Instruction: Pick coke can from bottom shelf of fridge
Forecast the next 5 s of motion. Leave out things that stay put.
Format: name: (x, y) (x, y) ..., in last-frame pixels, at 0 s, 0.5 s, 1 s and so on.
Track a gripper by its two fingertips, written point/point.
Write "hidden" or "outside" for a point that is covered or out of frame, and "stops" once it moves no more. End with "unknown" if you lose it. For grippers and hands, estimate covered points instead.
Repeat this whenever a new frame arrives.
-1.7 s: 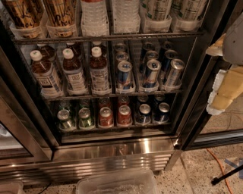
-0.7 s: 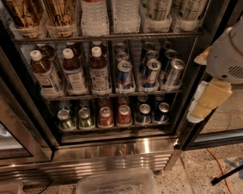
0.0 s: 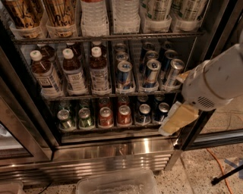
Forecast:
robot gripper: (161, 133)/(177, 78) (144, 142)/(165, 91) (129, 149)/(150, 100) (129, 149)/(151, 102) (125, 151)/(150, 106) (121, 153)/(151, 113) (118, 155)/(151, 121) (112, 156)/(147, 124) (106, 154)/(141, 125) (101, 153)/(136, 127) (100, 153)/(136, 129)

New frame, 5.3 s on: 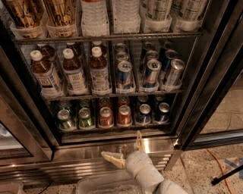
robot gripper: (102, 153)/(139, 131) (106, 154)/(143, 132) (110, 153)/(145, 131) (110, 150)/(146, 131) (112, 146)/(147, 129) (112, 144)/(147, 127) (113, 140)/(148, 125) (115, 138)/(146, 124) (117, 135)/(142, 125) (116, 135)/(143, 125) (116, 134)/(141, 124)

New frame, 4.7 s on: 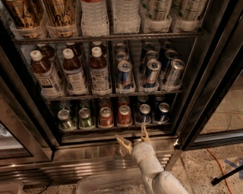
robot gripper: (116, 136)/(143, 125) (116, 134)/(139, 123) (115, 132)/(138, 121) (115, 129)/(138, 118) (115, 126)/(136, 115) (115, 123)/(135, 112) (113, 120)/(134, 110) (113, 117)/(132, 108) (114, 116)/(131, 109) stops

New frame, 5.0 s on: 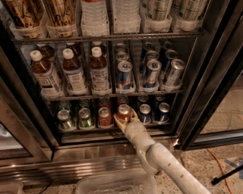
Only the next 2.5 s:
red coke can: (124, 114) (122, 113) (120, 113) (119, 113) (118, 116) (115, 121)
robot gripper: (115, 114)/(131, 108) (112, 116)/(129, 106) (110, 118)/(127, 105) (109, 120)/(125, 106) (110, 128)/(125, 108) (107, 135)/(121, 113)

